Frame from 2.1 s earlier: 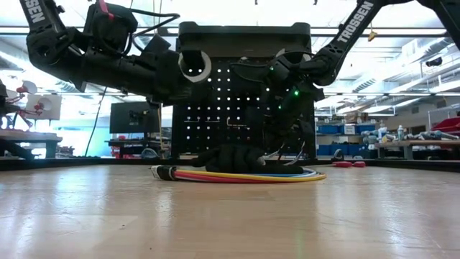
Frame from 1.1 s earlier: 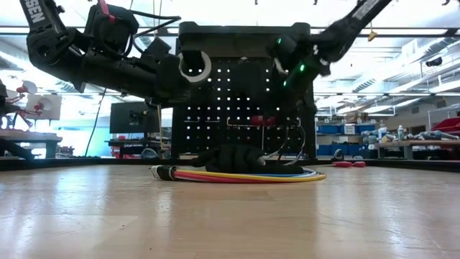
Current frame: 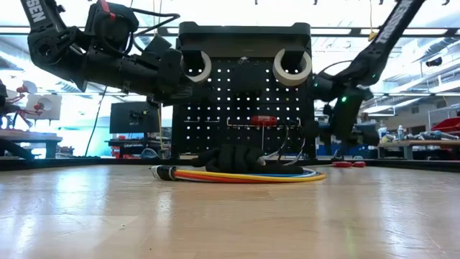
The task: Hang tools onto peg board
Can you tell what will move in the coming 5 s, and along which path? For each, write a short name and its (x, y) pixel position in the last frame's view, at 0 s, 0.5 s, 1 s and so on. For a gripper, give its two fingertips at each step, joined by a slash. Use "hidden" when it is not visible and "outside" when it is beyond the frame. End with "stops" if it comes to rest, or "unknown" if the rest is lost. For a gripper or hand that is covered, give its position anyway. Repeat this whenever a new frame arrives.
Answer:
red T-handle hex key: (356, 165) (356, 165) (356, 165) (364, 165) (369, 167) (369, 167) (353, 166) (313, 134) (299, 111) (288, 98) (276, 87)
red T-handle hex key: (339, 165) (364, 165) (382, 166) (385, 166) (429, 170) stops
robot's left gripper: (201, 99)/(208, 94) (201, 100)/(208, 95) (200, 100)/(207, 95) (200, 99)/(207, 94) (227, 88)/(231, 82) (254, 97)/(260, 87) (251, 93)/(259, 80) (252, 118)/(263, 106) (280, 123)/(292, 99) (292, 112)/(301, 91) (297, 81)/(299, 75)
robot's right gripper: (328, 155)/(337, 156) (355, 163)/(364, 162) (349, 157)/(357, 154) (356, 170)/(364, 168) (343, 148)/(348, 146) (377, 161)/(385, 159) (355, 174)/(357, 173) (317, 140)/(317, 140) (300, 107)/(300, 107) (298, 103)/(298, 103) (301, 77)/(303, 76)

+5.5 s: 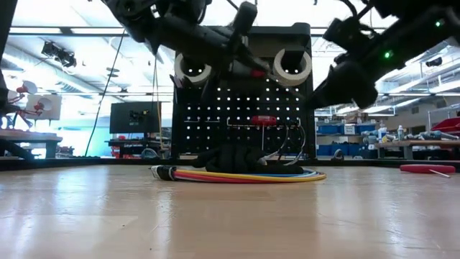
red T-handle hex key: (264, 76) (253, 75) (252, 71) (252, 72) (252, 72) (259, 82) (245, 111) hidden hidden hidden hidden
robot's left gripper: (268, 76)/(271, 72) (258, 79)/(261, 75) (258, 73)/(261, 69) (258, 73)/(261, 69) (257, 74)/(260, 70) (215, 81)/(228, 73) (169, 38)/(184, 35) (139, 63)/(151, 63) (141, 78)/(153, 78) (150, 76)/(162, 77) (155, 75)/(167, 75)
robot's right gripper: (304, 107)/(306, 102) (285, 87)/(288, 83) (282, 104)/(284, 102) (286, 109)/(287, 107) (284, 105)/(284, 105) (284, 110)/(284, 110) (255, 139)/(255, 139) (239, 138)/(240, 138) (239, 139)/(239, 140) (234, 142)/(235, 142) (231, 146)/(232, 146)

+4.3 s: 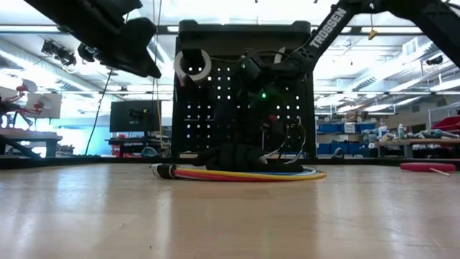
red T-handle hex key: (429, 170) (429, 170) (429, 170) (429, 170) (429, 170) (429, 170) (426, 170) (419, 169) (412, 168) (408, 168) (388, 167)
robot's left gripper: (148, 76)/(160, 77) (151, 77)/(163, 77) (156, 74)/(168, 74) (157, 74)/(168, 74) (156, 69)/(166, 68) (161, 67)/(171, 64) (196, 44)/(204, 34) (197, 53)/(205, 44) stops
robot's right gripper: (235, 142)/(235, 142) (232, 145)/(234, 146) (232, 146)/(232, 146) (233, 135)/(245, 138) (254, 108)/(268, 108) (277, 101)/(287, 100) (403, 142)/(422, 140) (426, 174)/(442, 172) (416, 166)/(431, 165) (398, 170)/(413, 170) (393, 175)/(398, 175)

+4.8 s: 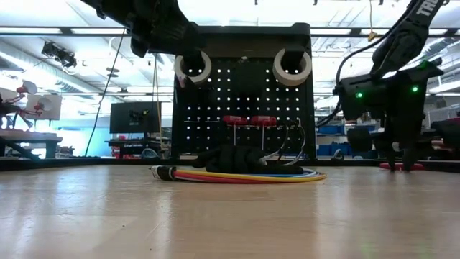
red T-handle hex key: (402, 167) (368, 166) (335, 167) (320, 167) (319, 167) (316, 167) (316, 167) (317, 167) (311, 167) (311, 152) (302, 108)
white cable: (241, 173) (241, 173) (241, 173) (241, 173) (241, 173) (241, 173) (241, 173) (241, 173) (240, 173) (240, 168) (239, 160)
robot's left gripper: (197, 54)/(205, 45) (197, 53)/(205, 44) (190, 73)/(200, 68) (195, 88)/(202, 76) (195, 90)/(202, 78) (196, 87)/(203, 75) (197, 86)/(203, 73) (198, 85)/(203, 72) (200, 80)/(205, 66) (236, 95)/(244, 80) (278, 121)/(289, 104)
robot's right gripper: (398, 175)/(410, 174) (379, 173)/(380, 173) (320, 118)/(320, 118) (321, 145)/(330, 146) (317, 169)/(331, 171) (315, 168)/(326, 168) (303, 148)/(319, 152) (305, 162)/(320, 164) (302, 178)/(309, 177) (292, 148)/(295, 147) (287, 107)/(288, 104)

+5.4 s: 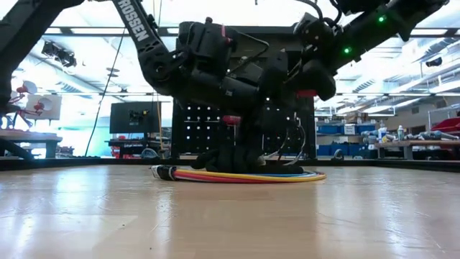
red T-handle hex key: (298, 96) (297, 92) (286, 64) (247, 23) (234, 34) (228, 36) (224, 35) (228, 69) (232, 97) (235, 117) (235, 124)
robot's left gripper: (297, 124)/(309, 109) (304, 115)/(304, 113) (296, 90)/(297, 90) (260, 37)/(260, 36) (249, 50)/(249, 50) (247, 52)/(247, 52) (247, 53)/(247, 53) (218, 81)/(222, 73) (217, 88)/(222, 81) (217, 94)/(222, 88) (217, 94)/(221, 89)
robot's right gripper: (281, 91)/(282, 87) (281, 89)/(282, 84) (282, 61)/(286, 58) (288, 33)/(292, 46) (241, 60)/(250, 62) (238, 67)/(243, 66) (241, 68)/(242, 68) (249, 77)/(249, 77) (242, 122)/(242, 122) (242, 129)/(242, 129) (242, 137)/(242, 137)

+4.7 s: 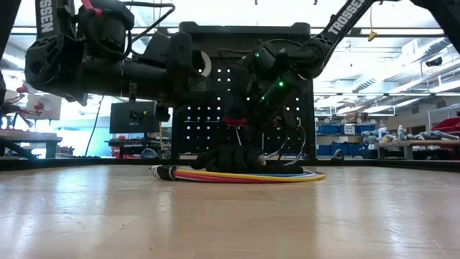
robot's left gripper: (217, 94)/(221, 88) (216, 95)/(221, 89) (216, 95)/(221, 89) (216, 95)/(221, 89) (216, 95)/(221, 89) (216, 95)/(221, 89) (201, 102)/(206, 97) (184, 122)/(189, 120) (216, 122)/(226, 125) (232, 125)/(232, 126) (228, 91)/(228, 91)
robot's right gripper: (244, 136)/(245, 136) (242, 136)/(242, 136) (240, 138)/(241, 138) (241, 138)/(241, 139) (240, 137)/(244, 139) (235, 135)/(239, 137) (235, 141)/(239, 141) (268, 74)/(270, 76) (307, 90)/(309, 91) (304, 115)/(306, 115) (263, 127)/(266, 127)

